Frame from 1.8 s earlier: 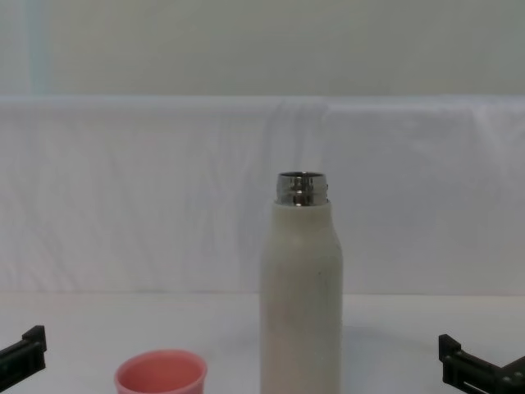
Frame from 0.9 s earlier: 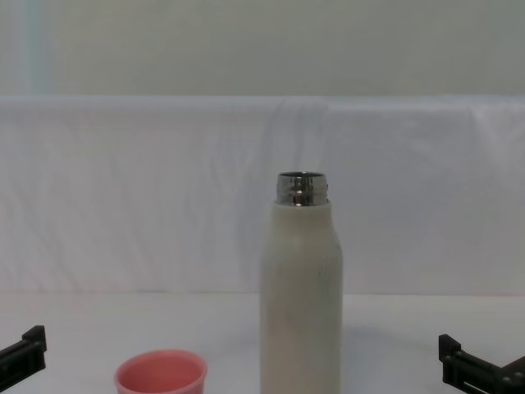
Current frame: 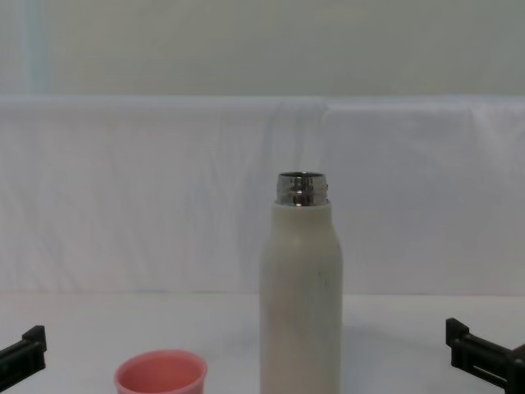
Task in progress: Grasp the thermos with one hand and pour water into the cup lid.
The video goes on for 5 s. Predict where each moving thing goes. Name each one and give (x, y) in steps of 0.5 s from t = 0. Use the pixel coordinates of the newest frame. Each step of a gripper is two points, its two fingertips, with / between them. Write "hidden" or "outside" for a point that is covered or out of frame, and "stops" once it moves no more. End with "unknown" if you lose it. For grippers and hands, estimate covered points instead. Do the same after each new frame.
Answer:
robot's right gripper: (449, 318)/outside (402, 309)/(481, 288) (361, 330)/(434, 307) (321, 345)/(392, 321) (303, 341)/(373, 320) (287, 325)/(356, 308) (278, 314)/(346, 299) (271, 311)/(338, 298) (263, 306)/(330, 293) (259, 304)/(326, 292) (254, 302)/(321, 292)

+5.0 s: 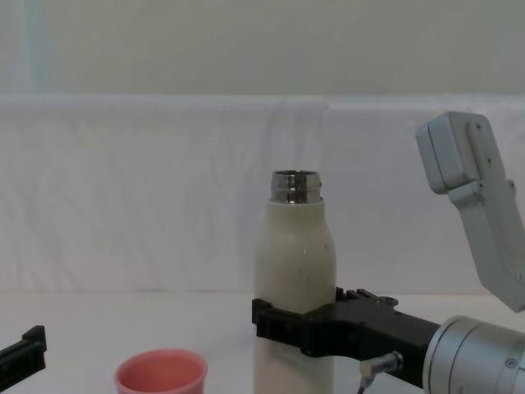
white thermos bottle: (294, 294) (294, 294) (293, 294) (293, 294) (299, 294) (309, 293) (316, 293) (323, 294) (311, 308) (297, 321) (293, 324)
robot's right gripper: (254, 302)/(321, 292) (248, 299)/(315, 289) (246, 300)/(313, 290) (248, 301)/(312, 291) (247, 301)/(312, 291) (274, 296)/(339, 281) (290, 288)/(354, 257) (287, 316)/(343, 261) (277, 341)/(323, 273) (269, 348)/(307, 274) (271, 351)/(303, 274)

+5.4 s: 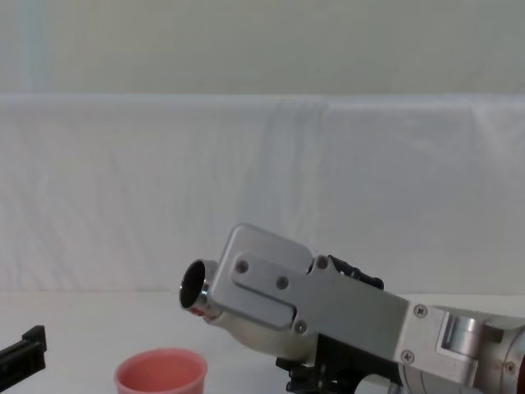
white thermos bottle: (296, 326) (295, 325) (295, 324) (295, 324) (293, 320) (294, 317) (298, 317) (300, 316) (298, 314) (296, 311) (295, 309)
robot's right gripper: (278, 355)/(307, 277) (277, 359)/(302, 279) (279, 357)/(298, 276) (282, 358)/(299, 277) (280, 354)/(294, 272) (283, 351)/(294, 269) (288, 351)/(297, 269) (290, 349)/(297, 267) (288, 346)/(294, 264) stops

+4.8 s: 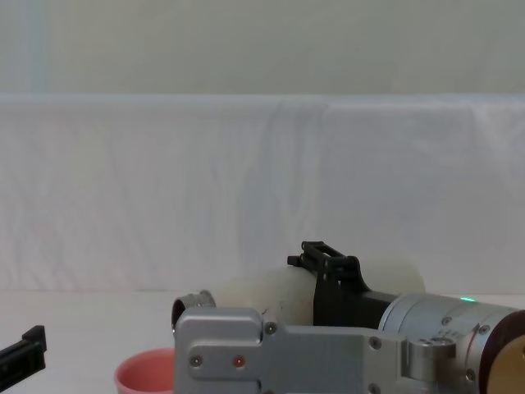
white thermos bottle: (295, 309) (295, 309) (294, 309) (293, 309) (291, 307) (291, 306) (292, 305) (297, 301) (323, 283) (349, 268) (355, 263)
robot's right gripper: (287, 342)/(291, 261) (288, 341)/(292, 261) (287, 341)/(290, 261) (285, 342)/(288, 261) (284, 340)/(287, 259) (284, 341)/(286, 261) (284, 343)/(287, 263) (283, 336)/(290, 255) (302, 313)/(330, 233) (320, 289)/(372, 225) (312, 269)/(375, 230)

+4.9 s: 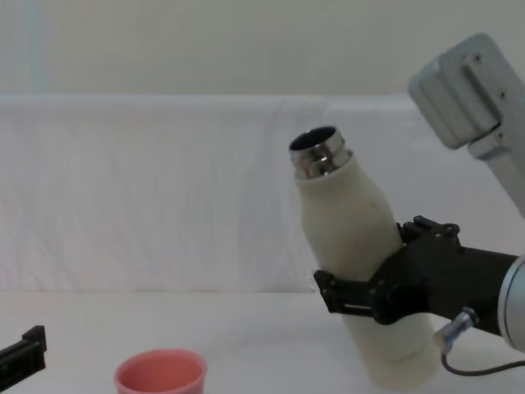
white thermos bottle: (361, 262) (332, 269) (306, 278) (299, 282) (291, 286) (287, 290) (287, 291) (287, 293) stops
robot's right gripper: (317, 271)/(379, 230) (285, 275)/(349, 246) (261, 280)/(325, 265) (242, 287)/(306, 275) (241, 296)/(305, 283) (243, 299)/(307, 287) (243, 302)/(307, 290) (241, 304)/(306, 291) (240, 303)/(307, 290) stops

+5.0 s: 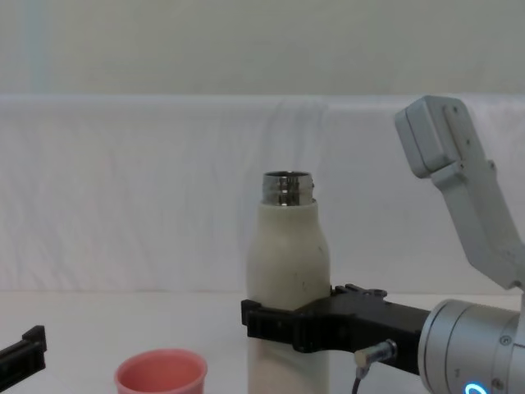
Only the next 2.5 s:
robot's right gripper: (243, 304)/(310, 290) (251, 307)/(319, 291) (280, 308)/(348, 292) (328, 327)/(398, 307) (358, 344)/(429, 326) (357, 343)/(428, 324)

